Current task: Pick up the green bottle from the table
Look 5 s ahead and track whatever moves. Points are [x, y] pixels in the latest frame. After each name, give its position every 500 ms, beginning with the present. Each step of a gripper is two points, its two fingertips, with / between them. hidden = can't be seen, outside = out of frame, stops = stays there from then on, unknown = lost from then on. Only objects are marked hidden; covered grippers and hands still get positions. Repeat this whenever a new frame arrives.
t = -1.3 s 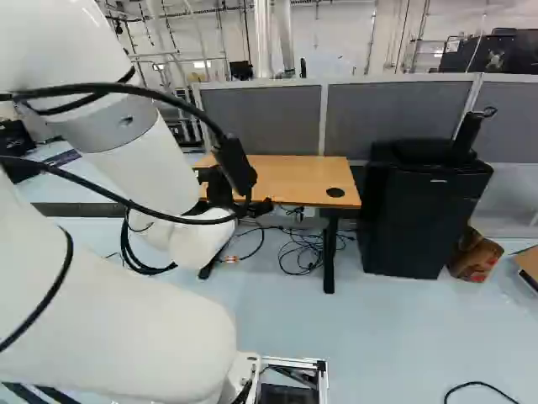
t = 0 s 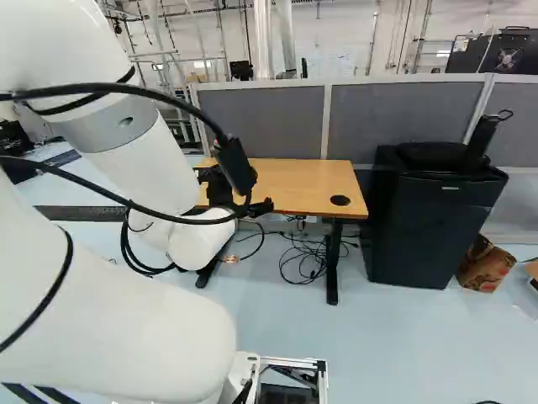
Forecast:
green bottle with orange cap: hidden hidden hidden [247, 167] [252, 173] [251, 182] [250, 192] stops
robot gripper: [225, 202]/[271, 204] [225, 202]/[271, 204] [225, 202]/[271, 204] [225, 202]/[271, 204] [225, 202]/[271, 204] [225, 202]/[271, 204] [226, 200]/[271, 202] [230, 193]/[270, 194] [235, 189]/[270, 191] [236, 187]/[269, 189] [238, 185]/[268, 187]

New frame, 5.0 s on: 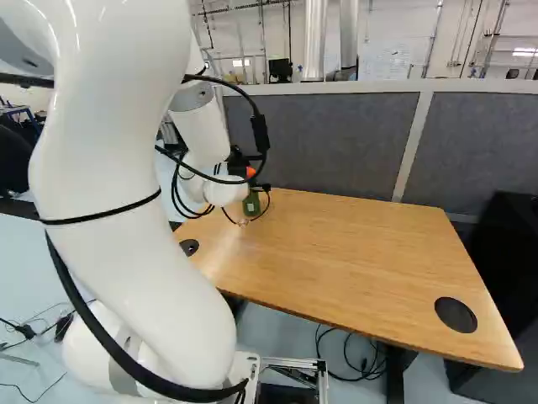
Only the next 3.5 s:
green bottle with orange cap: [250, 192] [251, 188] [251, 183] [251, 175] [249, 168] [246, 167] [245, 170] [245, 180]
robot gripper: [238, 185]/[268, 187] [240, 181]/[265, 183] [241, 177]/[263, 179] [240, 169]/[263, 171] [238, 162]/[261, 164] [235, 160]/[259, 162] [234, 163]/[259, 165] [233, 173]/[259, 175]

